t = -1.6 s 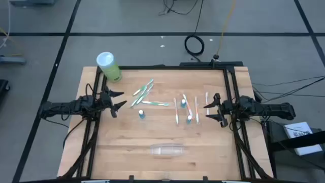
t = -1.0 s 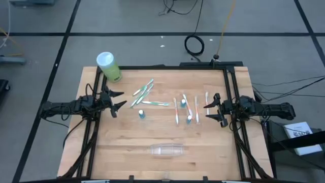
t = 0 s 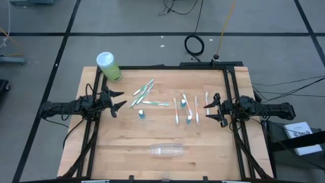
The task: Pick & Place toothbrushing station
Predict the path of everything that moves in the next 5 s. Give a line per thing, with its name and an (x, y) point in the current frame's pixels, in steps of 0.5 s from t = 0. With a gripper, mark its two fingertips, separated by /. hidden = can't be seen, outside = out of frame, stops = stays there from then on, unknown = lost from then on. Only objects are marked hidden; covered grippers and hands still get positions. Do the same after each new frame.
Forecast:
robot's right gripper: (204, 117)/(202, 110) (204, 117)/(202, 110) (204, 117)/(202, 110) (204, 117)/(202, 110) (204, 117)/(202, 110) (206, 110)/(204, 104) (203, 97)/(207, 93) (203, 102)/(209, 100) (205, 99)/(211, 98) (205, 99)/(209, 98) (205, 98)/(206, 98)

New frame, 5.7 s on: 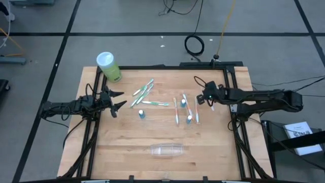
white and orange toothbrush: (208, 98) (200, 96) (194, 99) (189, 106) (189, 121) (187, 134) (184, 145) (177, 147) (173, 148) (175, 147) (178, 143)
robot's right gripper: (203, 91)/(203, 91) (195, 88)/(195, 88) (189, 92)/(189, 92) (187, 101)/(187, 101) (187, 116)/(187, 116) (187, 137)/(187, 137) (182, 142)/(182, 141) (174, 147)/(174, 147) (169, 143)/(169, 143) (173, 141)/(173, 141) (174, 136)/(174, 136)

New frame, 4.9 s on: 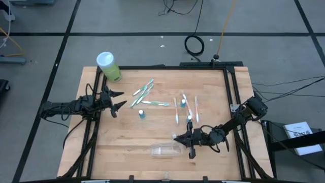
robot's right gripper: (174, 138)/(174, 137) (175, 135)/(175, 135) (175, 136)/(175, 136) (175, 136)/(175, 136) (175, 138)/(175, 135) (175, 138)/(176, 133) (183, 137)/(183, 131) (184, 134)/(185, 130) (182, 139)/(182, 135) (181, 142)/(181, 138) (187, 120)/(189, 115)

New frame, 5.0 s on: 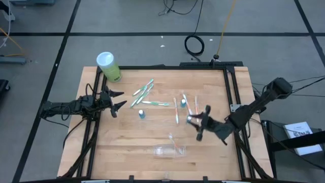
white and orange toothbrush: (197, 110) (197, 110) (196, 110) (197, 111) (200, 111) (203, 111) (203, 111) (203, 111) (204, 111) (207, 109) (212, 106)
robot's right gripper: (187, 120)/(189, 115) (196, 101)/(201, 97) (195, 104)/(200, 101) (194, 105)/(198, 101) (200, 107)/(202, 105) (201, 104)/(204, 103) (197, 105)/(203, 101) (200, 106)/(204, 103) (203, 105)/(204, 105) (202, 103)/(202, 103) (204, 100)/(204, 100)

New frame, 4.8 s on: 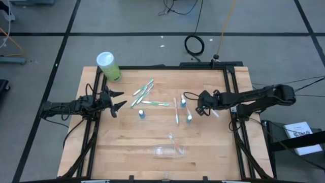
white and orange toothbrush: (210, 107) (214, 104) (210, 106) (207, 112) (204, 117) (201, 125) (199, 136) (187, 146) (180, 148) stops
robot's right gripper: (203, 101)/(203, 101) (206, 98)/(206, 98) (204, 100)/(204, 100) (196, 103)/(196, 103) (198, 112)/(198, 112) (203, 123)/(203, 123) (199, 134)/(199, 134) (186, 147)/(186, 147) (178, 146)/(178, 146) (174, 144)/(174, 144) (175, 147)/(175, 147)

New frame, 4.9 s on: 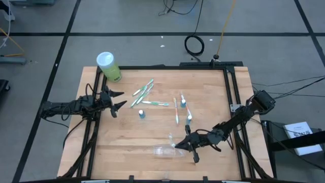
robot's right gripper: (175, 146)/(175, 146) (175, 145)/(175, 145) (175, 145)/(175, 145) (175, 146)/(174, 142) (173, 139)/(173, 133) (177, 139)/(177, 132) (186, 109)/(189, 103) (185, 107)/(188, 102) (188, 111)/(191, 106) (191, 123)/(194, 117) (193, 127)/(196, 122)

